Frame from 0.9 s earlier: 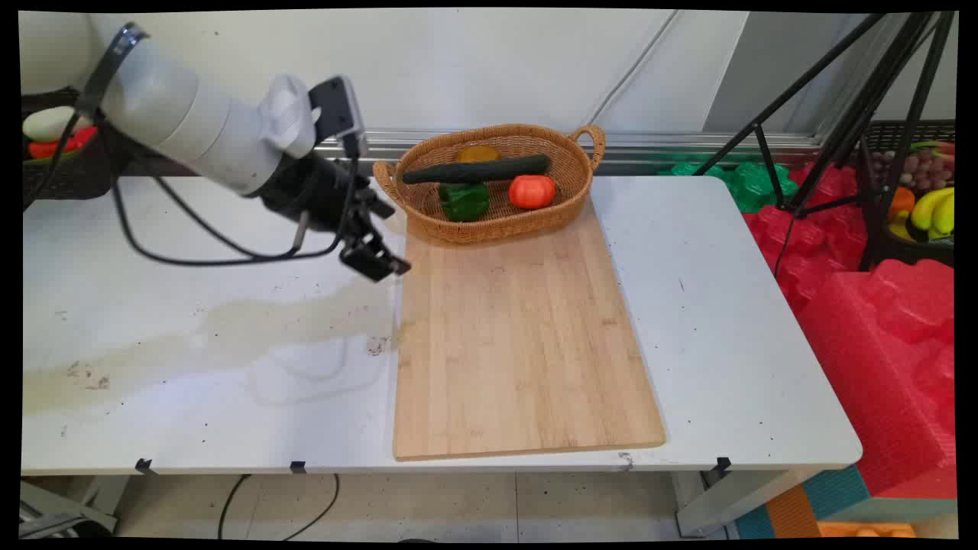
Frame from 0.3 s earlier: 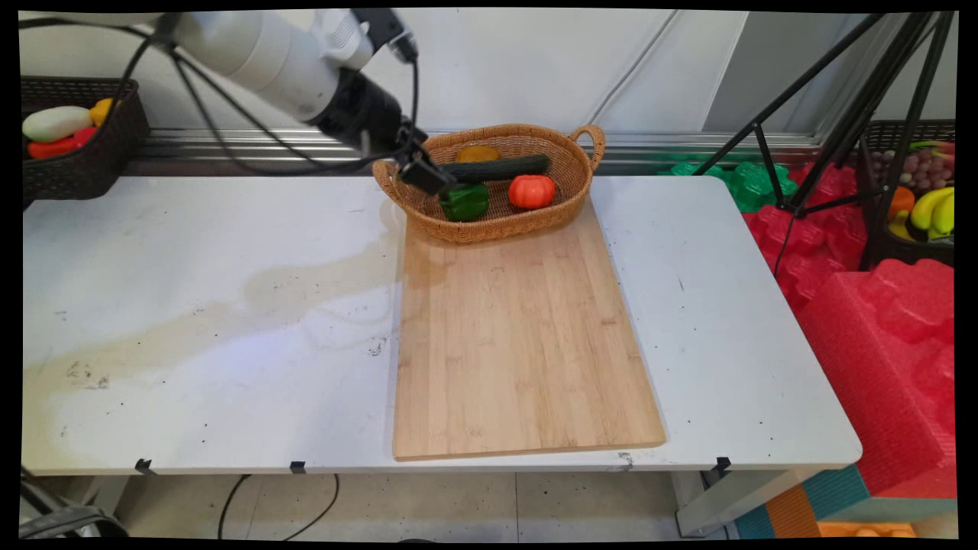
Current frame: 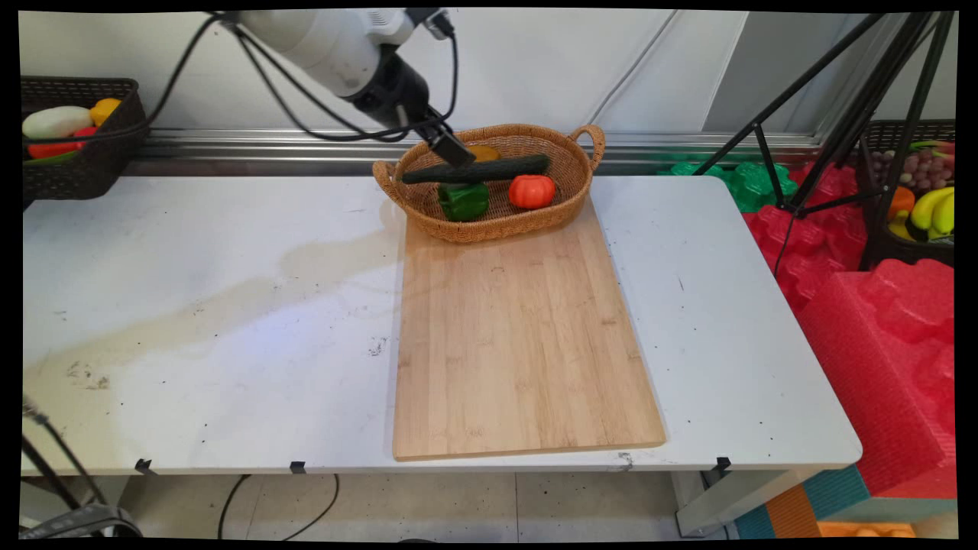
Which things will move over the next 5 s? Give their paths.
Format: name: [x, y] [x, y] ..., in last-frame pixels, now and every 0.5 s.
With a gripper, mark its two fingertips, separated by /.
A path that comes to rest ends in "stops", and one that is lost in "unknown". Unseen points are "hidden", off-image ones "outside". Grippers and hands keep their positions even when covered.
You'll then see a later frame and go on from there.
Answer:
dark green cucumber: [477, 170] [477, 170] [477, 170] [477, 170] [474, 160] [484, 148] [500, 179] [517, 222] [533, 264] [541, 291] [542, 306]
black robot gripper: [463, 165]/[472, 159] [482, 166]/[486, 156] [495, 177]/[487, 159] [485, 177]/[482, 162] [484, 167]/[480, 153] [496, 154]/[490, 140] [512, 186]/[505, 171] [530, 229]/[522, 213] [547, 270]/[537, 253] [553, 300]/[544, 283] [553, 318]/[544, 299]

